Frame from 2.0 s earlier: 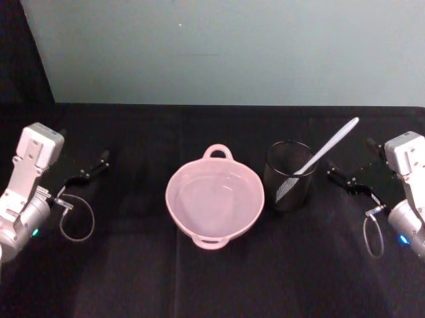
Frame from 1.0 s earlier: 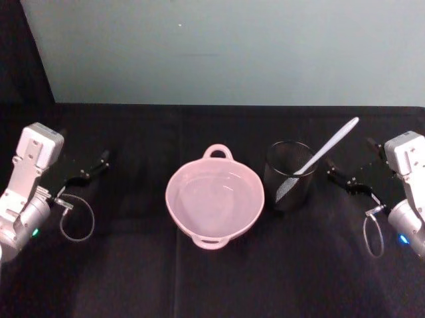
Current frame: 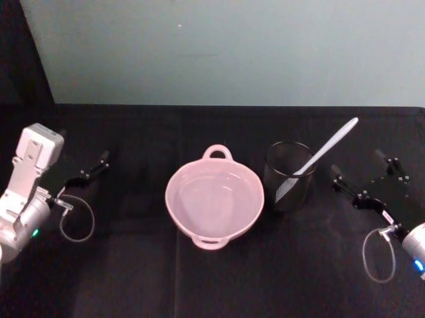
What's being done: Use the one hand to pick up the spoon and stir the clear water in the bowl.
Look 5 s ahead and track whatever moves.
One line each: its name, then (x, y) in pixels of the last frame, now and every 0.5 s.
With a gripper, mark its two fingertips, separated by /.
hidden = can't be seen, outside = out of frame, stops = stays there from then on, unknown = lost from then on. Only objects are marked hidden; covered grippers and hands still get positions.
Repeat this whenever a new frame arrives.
robot's right gripper: (333, 170)/(374, 155) (316, 163)/(358, 157) (310, 148)/(351, 151) (319, 140)/(359, 146) (316, 138)/(355, 146) (314, 129)/(351, 139) (309, 125)/(346, 135) (310, 125)/(344, 135) (318, 128)/(336, 132) (325, 130)/(331, 132) (328, 123)/(333, 124)

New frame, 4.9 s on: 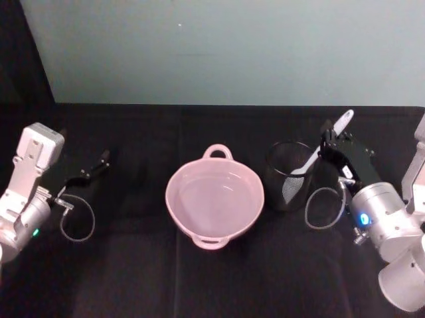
white silicone spoon: (315, 156) (315, 140) (315, 124) (282, 101) (253, 134) (245, 160) (218, 174) (223, 162) (231, 150) (215, 160) (207, 168)
robot's right gripper: (326, 125)/(331, 126) (333, 107)/(339, 107) (313, 88)/(319, 86) (276, 66)/(281, 62) (240, 103)/(246, 99) (239, 132)/(244, 129) (211, 151)/(215, 147) (202, 127)/(207, 123) (227, 128)/(232, 125) (205, 150)/(209, 146) (198, 125)/(203, 122)

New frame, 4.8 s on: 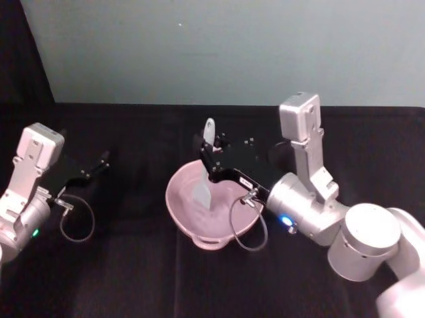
white silicone spoon: (205, 166) (210, 171) (215, 176) (208, 174) (206, 156) (231, 153) (230, 161) (213, 167) (223, 165) (248, 161) (255, 168)
robot's right gripper: (196, 138)/(201, 135) (214, 115)/(219, 111) (226, 137)/(231, 134) (191, 154)/(196, 151) (195, 128)/(200, 125) (230, 121)/(235, 118) (212, 150)/(217, 146) (189, 151)/(194, 148) (215, 129)/(220, 126) (239, 130)/(244, 128) (249, 141)/(255, 138)

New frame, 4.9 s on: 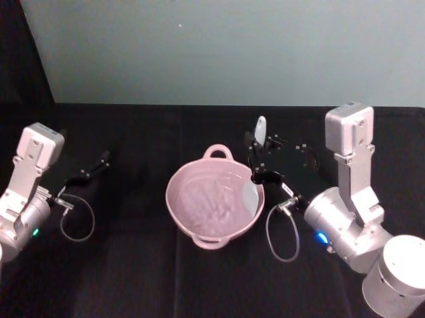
white silicone spoon: (254, 168) (258, 167) (254, 165) (216, 159) (209, 161) (205, 163) (201, 165) (197, 168) (223, 159) (218, 182) (200, 177)
robot's right gripper: (247, 137)/(253, 134) (257, 157)/(263, 154) (252, 134)/(258, 131) (210, 138)/(216, 134) (202, 138)/(207, 135) (228, 132)/(233, 129) (212, 159)/(217, 155) (189, 145)/(195, 142) (218, 130)/(224, 127) (213, 161)/(218, 157) (186, 157)/(191, 153)

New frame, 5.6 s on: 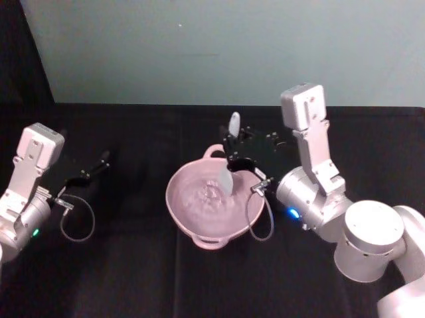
white silicone spoon: (230, 156) (236, 175) (200, 180) (217, 157) (231, 160) (214, 176) (203, 172) (227, 157) (226, 169) (200, 179) (192, 162)
robot's right gripper: (223, 131)/(228, 128) (227, 152)/(232, 148) (190, 156)/(196, 153) (209, 126)/(215, 123) (228, 137)/(234, 134) (196, 161)/(202, 157) (187, 143)/(192, 140) (220, 128)/(225, 125) (220, 145)/(225, 142) (181, 160)/(187, 157) (179, 133)/(185, 130)

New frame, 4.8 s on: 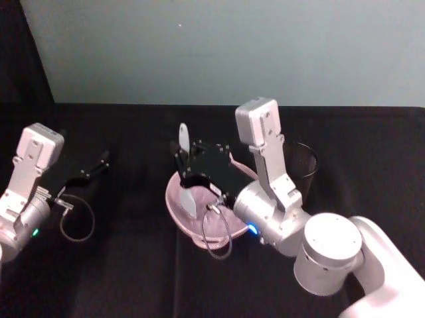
white silicone spoon: (186, 173) (209, 153) (230, 148) (247, 138) (285, 113) (323, 102) (320, 117) (311, 136) (309, 149) (311, 154) (312, 156)
robot's right gripper: (173, 146)/(178, 143) (197, 122)/(202, 119) (225, 120)/(231, 118) (234, 111)/(239, 109) (292, 71)/(299, 71) (338, 62)/(343, 63) (331, 81)/(336, 83) (323, 104)/(327, 105) (322, 118)/(326, 119) (324, 124)/(329, 126) (326, 128)/(331, 130)

